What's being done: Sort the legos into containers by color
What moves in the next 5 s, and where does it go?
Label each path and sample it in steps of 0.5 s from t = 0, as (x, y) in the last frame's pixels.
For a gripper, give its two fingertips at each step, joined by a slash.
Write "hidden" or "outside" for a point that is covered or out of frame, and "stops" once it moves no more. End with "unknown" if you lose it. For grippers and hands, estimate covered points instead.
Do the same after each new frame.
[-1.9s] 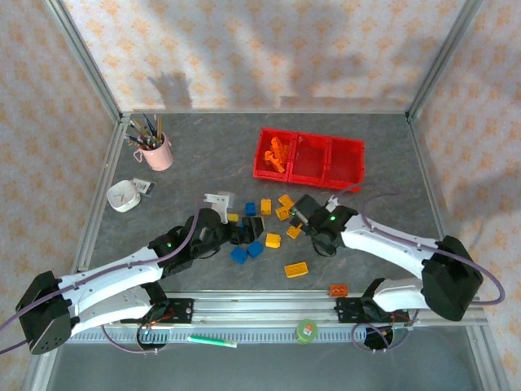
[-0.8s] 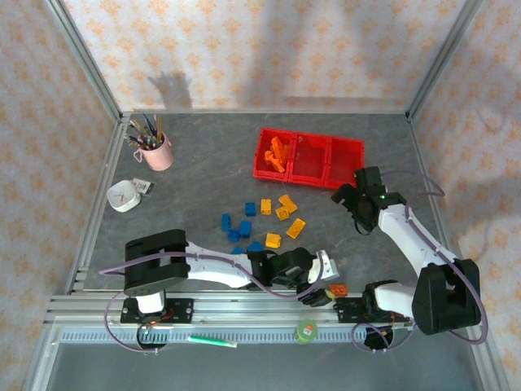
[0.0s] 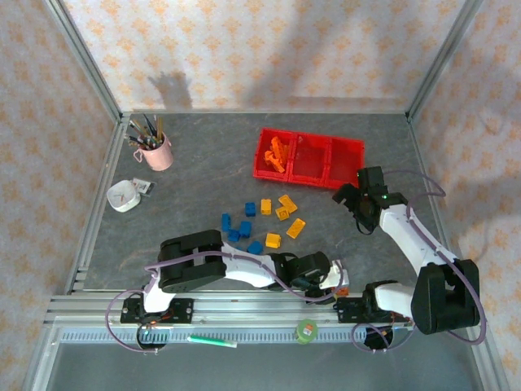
orange lego brick: (340, 290) (341, 288) (334, 257) (331, 239) hidden (273, 168) stops
long yellow lego brick: (296, 228) (296, 228) (296, 228) hidden (296, 228) (296, 228) (295, 228) (294, 229) (295, 225) (301, 198) (308, 165)
robot's left gripper: (333, 284)/(335, 296) (333, 283)/(335, 291) (329, 265)/(331, 271) (300, 197)/(305, 201) (269, 145)/(276, 146) (258, 143)/(280, 146) (225, 189)/(251, 189) (221, 201)/(246, 198) (224, 202)/(248, 199) (227, 197)/(251, 194) (234, 185)/(258, 181)
robot's right gripper: (341, 198)/(363, 217) (341, 198)/(363, 217) (341, 199)/(363, 217) (346, 179)/(368, 198) (342, 179)/(366, 196) (327, 180)/(353, 194) (288, 217)/(313, 223) (288, 221)/(306, 227) (294, 221)/(303, 224) (302, 191)/(310, 194) (309, 149)/(317, 152)

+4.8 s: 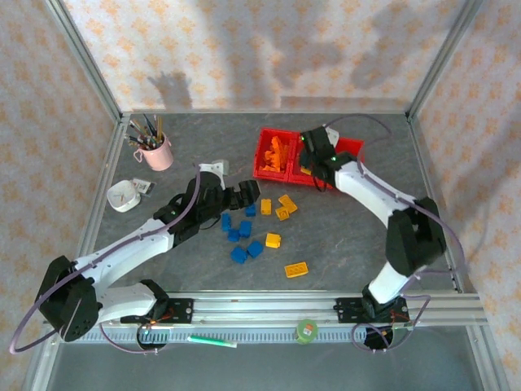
long yellow lego brick: (308, 165) hidden hidden hidden (304, 157) stops
small yellow lego brick: (282, 213) (282, 213) hidden hidden hidden hidden hidden (314, 173) hidden (316, 173) (316, 173)
robot's left gripper: (231, 189)/(256, 185) (233, 182)/(258, 177) (221, 189)/(246, 185) (214, 199)/(238, 194) (213, 200)/(238, 194) (214, 200)/(238, 195) (224, 191)/(249, 187) (235, 181)/(260, 176) (228, 184)/(252, 179) (214, 200)/(239, 195) (211, 201)/(236, 195)
robot's right gripper: (308, 156)/(315, 159) (301, 144)/(317, 149) (284, 197)/(305, 198) (273, 214)/(290, 214) (273, 214)/(286, 213) (279, 211)/(286, 211) (302, 167)/(309, 169) (303, 148)/(316, 151) (289, 179)/(308, 181) (274, 211)/(296, 207) (278, 200)/(299, 197)

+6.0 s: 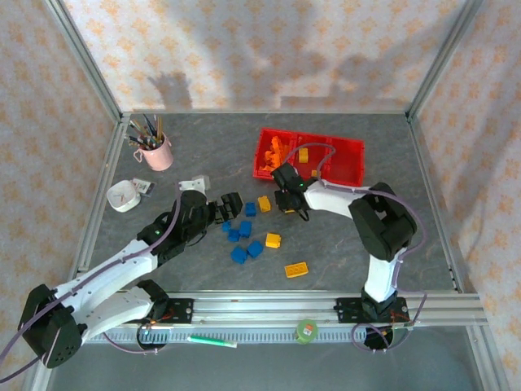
long yellow lego brick: (289, 205) (299, 175) (306, 162) (307, 169) (307, 169) (307, 169) (307, 169) hidden hidden hidden (309, 169)
yellow lego brick: (264, 204) (264, 204) (264, 204) (264, 204) (264, 204) hidden hidden hidden hidden hidden (305, 162)
robot's left gripper: (212, 202)/(237, 196) (223, 192)/(247, 186) (228, 186)/(253, 181) (219, 187)/(244, 182) (208, 202)/(233, 196) (208, 203)/(233, 197) (208, 204)/(233, 198) (221, 199)/(246, 194) (232, 188)/(257, 183) (221, 193)/(245, 188) (208, 208)/(232, 204)
robot's right gripper: (284, 201)/(291, 200) (303, 162)/(310, 163) (302, 146)/(316, 149) (277, 176)/(296, 175) (263, 205)/(283, 202) (260, 207)/(275, 205) (265, 202)/(272, 200) (305, 167)/(312, 168) (300, 152)/(314, 155) (286, 184)/(305, 185) (263, 222)/(286, 221)

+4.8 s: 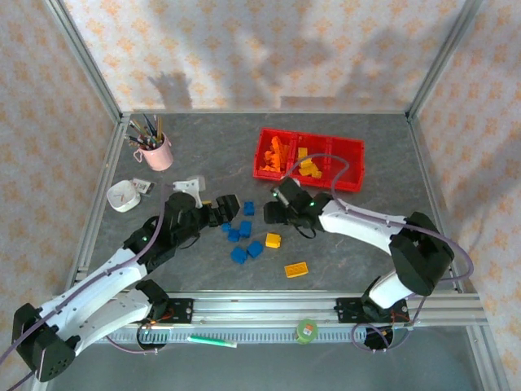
square yellow lego brick: (273, 240) hidden hidden hidden hidden hidden (315, 154) (315, 154) (315, 154) (315, 154) hidden
long yellow lego brick: (296, 270) (296, 270) (296, 270) (296, 270) (296, 270) (296, 270) (296, 270) (296, 270) (296, 270) (296, 270) (298, 239)
robot's left gripper: (211, 202)/(235, 198) (207, 211)/(231, 207) (208, 212)/(232, 208) (212, 213)/(235, 207) (232, 194)/(256, 189) (244, 183)/(268, 178) (240, 190)/(263, 186) (222, 214)/(245, 212) (216, 224)/(238, 220) stops
robot's right gripper: (270, 213)/(292, 212) (263, 234)/(287, 235) (269, 239)/(283, 240) (280, 219)/(290, 221) (307, 160)/(317, 163) (307, 140)/(323, 145) (292, 164)/(314, 168) (282, 226)/(308, 223) (280, 257)/(309, 253) (285, 266)/(309, 263) (289, 263)/(307, 260)

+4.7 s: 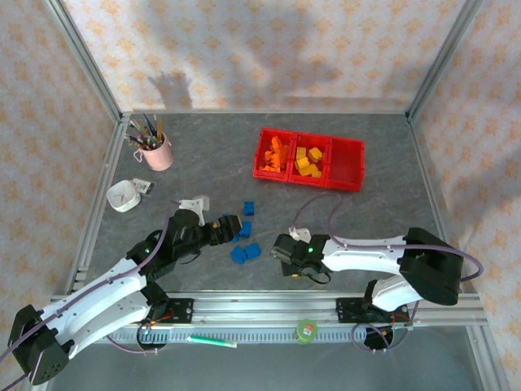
long yellow lego brick: (296, 270) (300, 219) (303, 168) (307, 153) hidden hidden (307, 153) stops
robot's left gripper: (216, 224)/(238, 220) (217, 221)/(240, 217) (227, 204)/(250, 199) (237, 190)/(261, 185) (231, 191)/(254, 186) (211, 207)/(234, 202) (202, 209)/(226, 202) (199, 212)/(222, 205) (201, 213)/(225, 206) (214, 206)/(238, 201) (238, 200)/(263, 197)
robot's right gripper: (289, 266)/(309, 263) (285, 244)/(303, 244) (300, 159)/(317, 163) (304, 132)/(326, 137) (296, 160)/(320, 164) (268, 189)/(293, 190) (240, 199)/(264, 199) (242, 206)/(258, 205) (248, 205)/(256, 204) (284, 177)/(293, 179) (340, 153)/(347, 157)

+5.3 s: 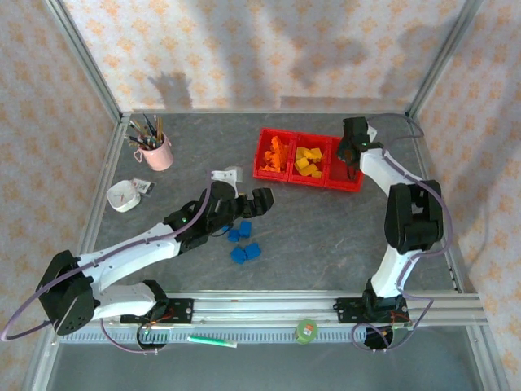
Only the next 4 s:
blue lego brick: (342, 155) hidden (349, 173) stops
robot's left gripper: (245, 195)/(270, 192) (245, 192)/(271, 190) (226, 195)/(251, 192) (201, 209)/(228, 203) (193, 211)/(220, 204) (187, 212)/(214, 203) (186, 212)/(212, 202) (192, 210)/(218, 201) (220, 200)/(246, 196)
robot's right gripper: (346, 151)/(353, 155) (336, 153)/(354, 162) (294, 177)/(317, 182) (256, 218)/(280, 218) (238, 224)/(261, 222) (232, 225)/(255, 223) (236, 226)/(249, 225) (245, 221)/(253, 221) (315, 171)/(322, 174)

